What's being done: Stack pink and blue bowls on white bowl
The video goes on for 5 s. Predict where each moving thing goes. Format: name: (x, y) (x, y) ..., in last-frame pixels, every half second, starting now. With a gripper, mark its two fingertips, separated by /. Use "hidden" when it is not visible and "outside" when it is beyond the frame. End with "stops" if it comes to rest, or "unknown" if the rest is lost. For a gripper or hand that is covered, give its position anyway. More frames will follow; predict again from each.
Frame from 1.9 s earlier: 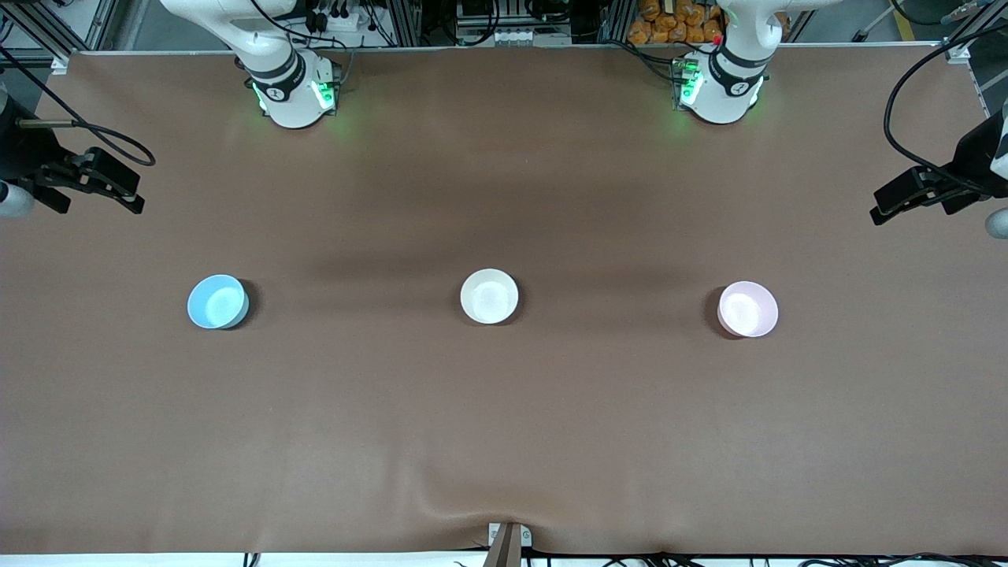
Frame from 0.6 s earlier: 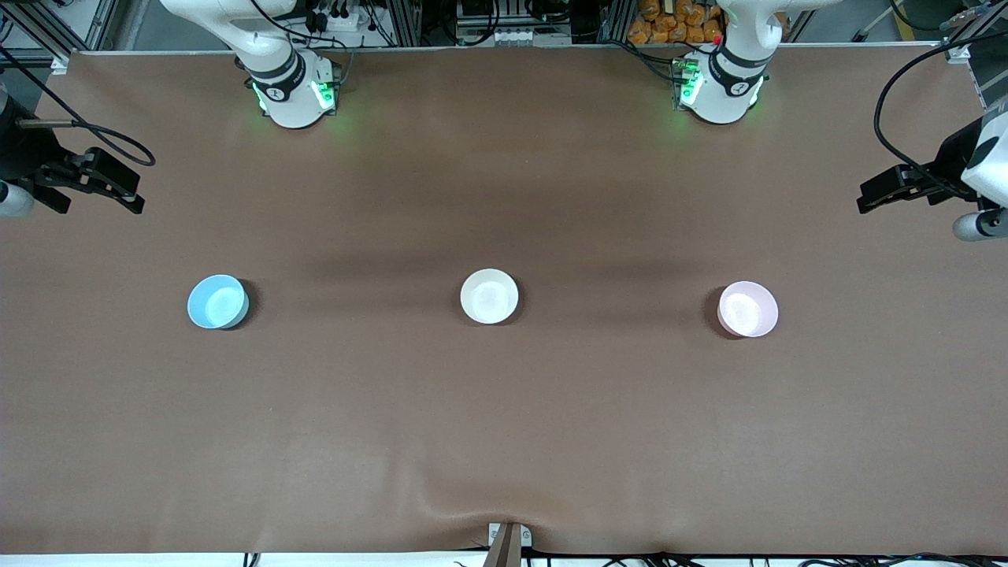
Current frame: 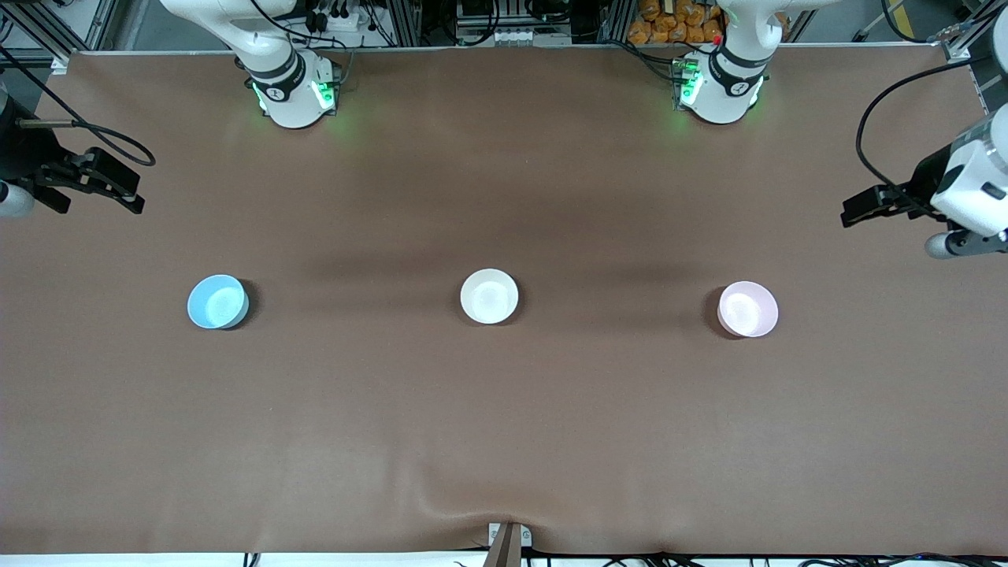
pink bowl: (748, 309) (748, 309) (748, 309) (748, 309) (748, 309) (750, 311) (755, 315) (758, 306) (723, 304) (653, 301) (583, 299)
robot's left gripper: (845, 223)/(904, 214) (819, 257)/(871, 249) (784, 295)/(828, 286) (764, 312)/(796, 305) (770, 308)/(778, 307) (773, 309)/(774, 308) (781, 311)/(782, 311) (785, 304)/(786, 304) (752, 303)/(753, 303) (693, 299)/(694, 299) (603, 293)/(604, 293)

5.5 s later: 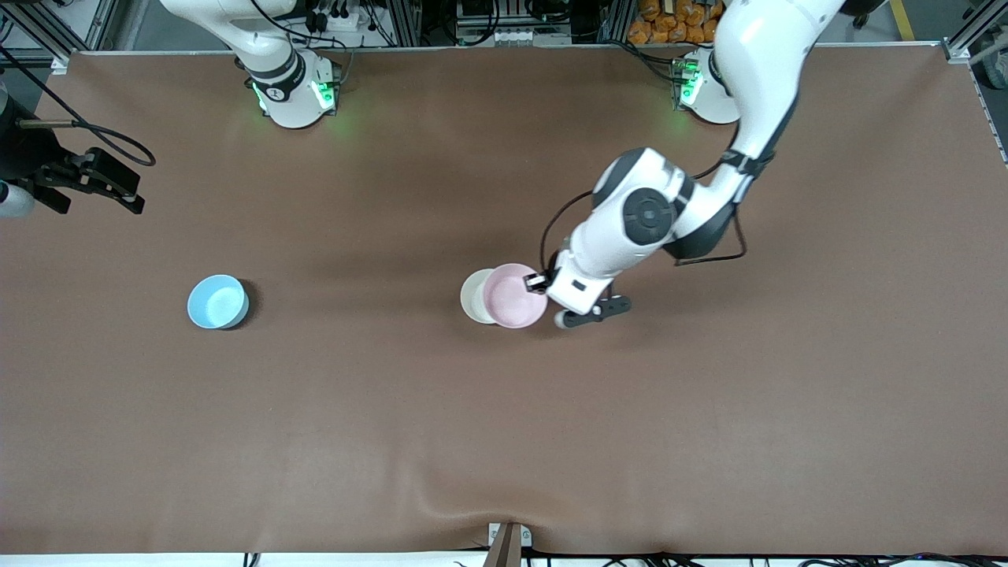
pink bowl: (513, 296) (492, 296) stops
robot's left gripper: (537, 289)/(539, 289) (516, 293)/(517, 293) (509, 286)/(510, 286) (512, 285)/(513, 285) (512, 285)/(513, 284) (503, 284)/(517, 281) (537, 296)/(580, 281) (662, 288)/(707, 263) (789, 262)/(835, 233) (855, 246)/(908, 221) (868, 237)/(926, 218)
robot's right gripper: (70, 207)/(139, 207) (70, 207)/(139, 207) (70, 207)/(139, 207) (70, 207)/(139, 208) (71, 207)/(139, 208) (71, 208)/(139, 209) (74, 211)/(142, 212) (78, 241)/(139, 246) (74, 261)/(128, 265) (128, 289)/(173, 289) (152, 298)/(188, 295)

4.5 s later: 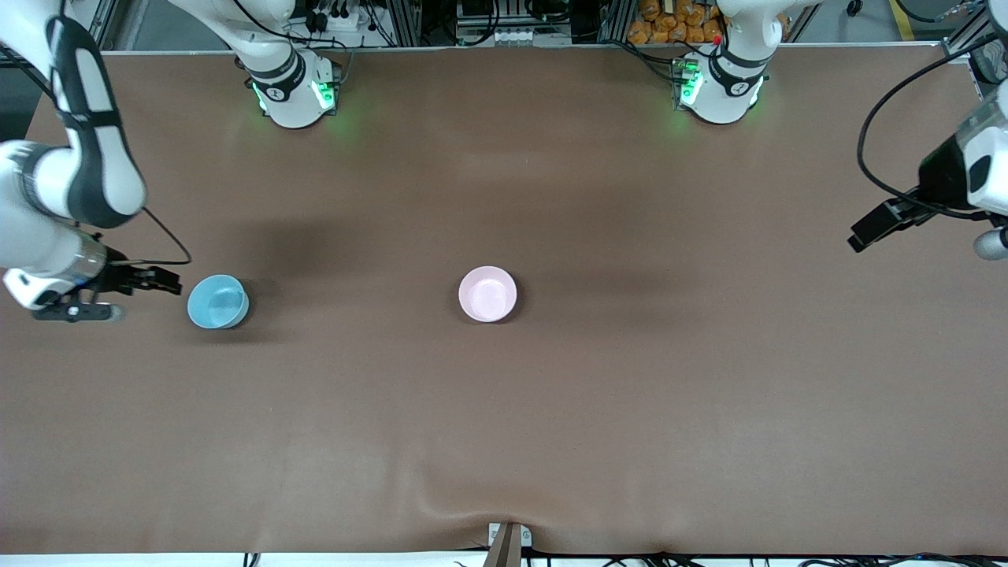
blue bowl: (217, 302) (217, 302) (218, 302) (230, 304) (242, 306) (282, 305) (360, 300) (439, 295) (488, 292) stops
robot's left gripper: (855, 246)/(908, 221) (868, 237)/(926, 218) (883, 230)/(943, 215) (884, 226)/(944, 210) (861, 219)/(921, 206) (848, 218)/(908, 206) stops
robot's right gripper: (128, 289)/(174, 289) (152, 298)/(188, 295) (169, 301)/(191, 299) (185, 306)/(194, 306) (198, 302)/(199, 302) (269, 306)/(270, 307) (385, 296)/(386, 296) (447, 280)/(448, 280) (464, 281)/(465, 281) (463, 284)/(464, 284) (456, 283)/(464, 287)

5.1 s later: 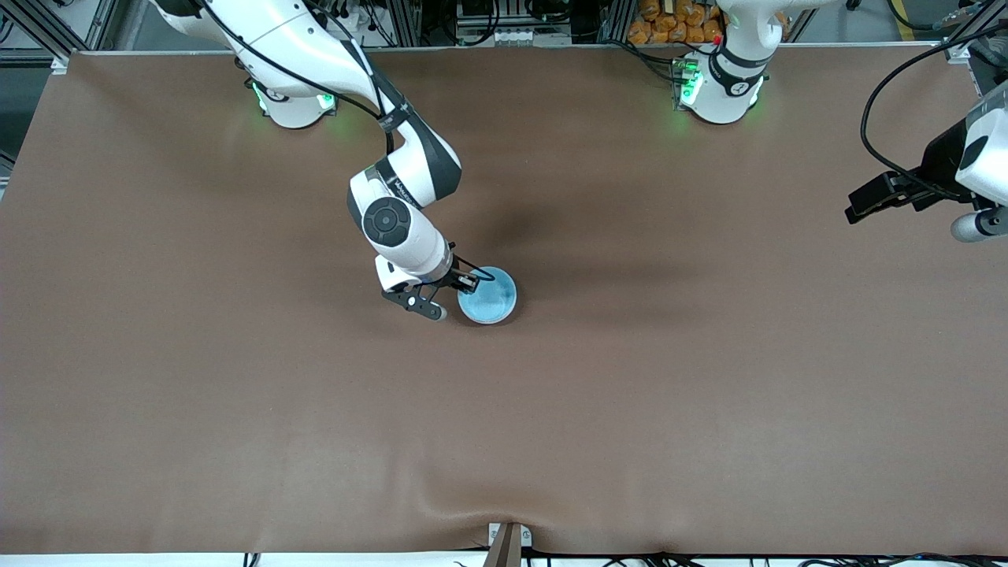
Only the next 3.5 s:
robot's right gripper: (451, 283)/(466, 289) (414, 276)/(454, 295) (275, 282)/(323, 302) (150, 266)/(204, 283) (102, 256)/(159, 270) (96, 212)/(154, 224) (99, 200)/(157, 213) (80, 203)/(141, 215)

